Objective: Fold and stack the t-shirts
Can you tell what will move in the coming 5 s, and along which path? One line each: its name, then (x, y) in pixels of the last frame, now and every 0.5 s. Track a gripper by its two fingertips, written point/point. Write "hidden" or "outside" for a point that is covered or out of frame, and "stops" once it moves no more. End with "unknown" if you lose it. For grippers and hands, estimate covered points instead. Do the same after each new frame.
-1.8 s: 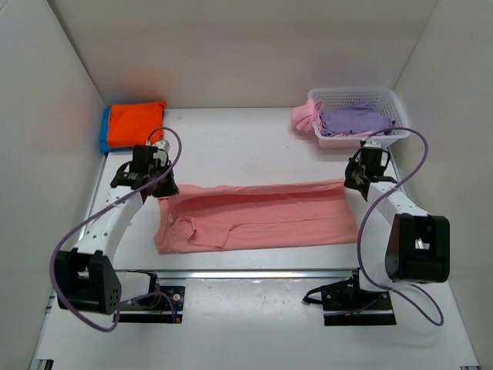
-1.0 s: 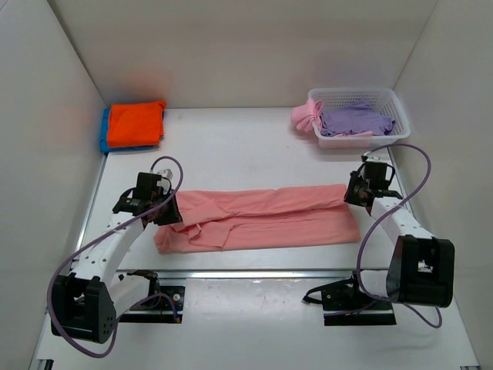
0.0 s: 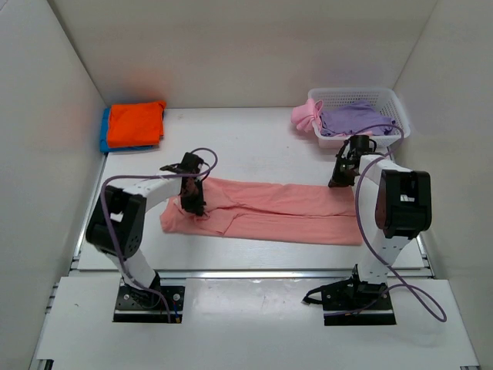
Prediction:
salmon pink t-shirt: (263, 211) (269, 195) (253, 195) (240, 194) (239, 188) (239, 187) (239, 187) (239, 187) (239, 191) (237, 178) (236, 167)
robot's left gripper: (200, 213)/(201, 212) (214, 165)/(214, 165) (219, 147)/(219, 147) (221, 139)/(221, 139) (226, 119)/(230, 118) (212, 151)/(222, 150) (201, 235)/(212, 233) (211, 257)/(221, 256) (217, 264)/(217, 264) (210, 222)/(210, 222) (210, 186)/(210, 186)
robot's right gripper: (330, 185)/(331, 185) (314, 201)/(316, 201) (286, 222)/(288, 222) (272, 235)/(273, 236) (282, 229)/(284, 230) (292, 217)/(301, 220) (276, 243)/(286, 245) (272, 248)/(280, 249) (271, 262)/(273, 262) (269, 223)/(271, 223) (263, 185)/(265, 186)

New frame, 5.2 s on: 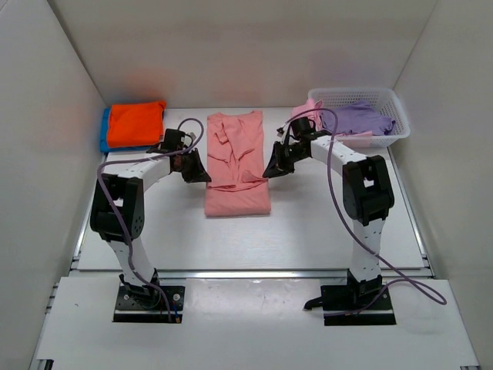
salmon pink t-shirt: (236, 165) (237, 162) (237, 161) (237, 161) (237, 161) (238, 161) (238, 161) (238, 162) (236, 174) (237, 200) (237, 188)
robot's left gripper: (210, 179)/(210, 179) (209, 166)/(209, 166) (200, 152)/(203, 149) (209, 199)/(212, 197) (210, 200)/(212, 199) (206, 202)/(214, 198) (205, 210)/(212, 206) (211, 206)/(212, 205) (211, 225)/(211, 225) (203, 255)/(203, 255) (202, 189)/(202, 189)
robot's right gripper: (263, 177)/(265, 178) (263, 166)/(265, 166) (261, 146)/(273, 149) (274, 192)/(276, 192) (259, 202)/(260, 203) (260, 196)/(266, 198) (265, 207)/(274, 210) (264, 205)/(267, 206) (264, 223)/(266, 223) (270, 259)/(271, 259) (267, 189)/(268, 190)

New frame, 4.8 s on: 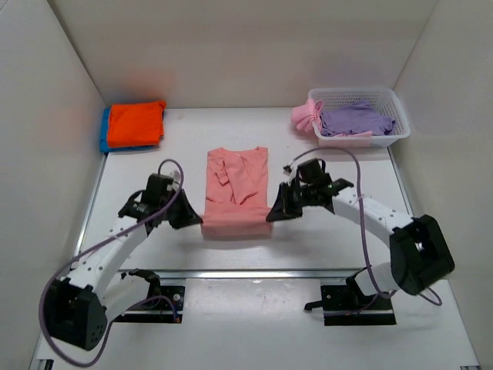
salmon pink t-shirt: (236, 193) (238, 176) (239, 173) (239, 173) (235, 173) (216, 171) (185, 141) (150, 117) (137, 113) (135, 116) (133, 119)
robot's left gripper: (201, 221)/(201, 221) (205, 141)/(211, 138) (192, 163)/(204, 156) (202, 176)/(216, 171) (213, 176)/(213, 176) (192, 163)/(192, 163) (165, 116)/(165, 116) (128, 100)/(128, 100) (106, 100)/(106, 100) (103, 109)/(103, 109) (101, 133)/(119, 120)
robot's right gripper: (267, 220)/(269, 220) (264, 143)/(271, 145) (267, 148)/(278, 149) (292, 165)/(302, 167) (302, 171)/(311, 173) (305, 178)/(311, 180) (301, 174)/(306, 176) (296, 169)/(300, 171) (284, 176)/(288, 178) (277, 178)/(281, 180) (283, 180)/(291, 183)

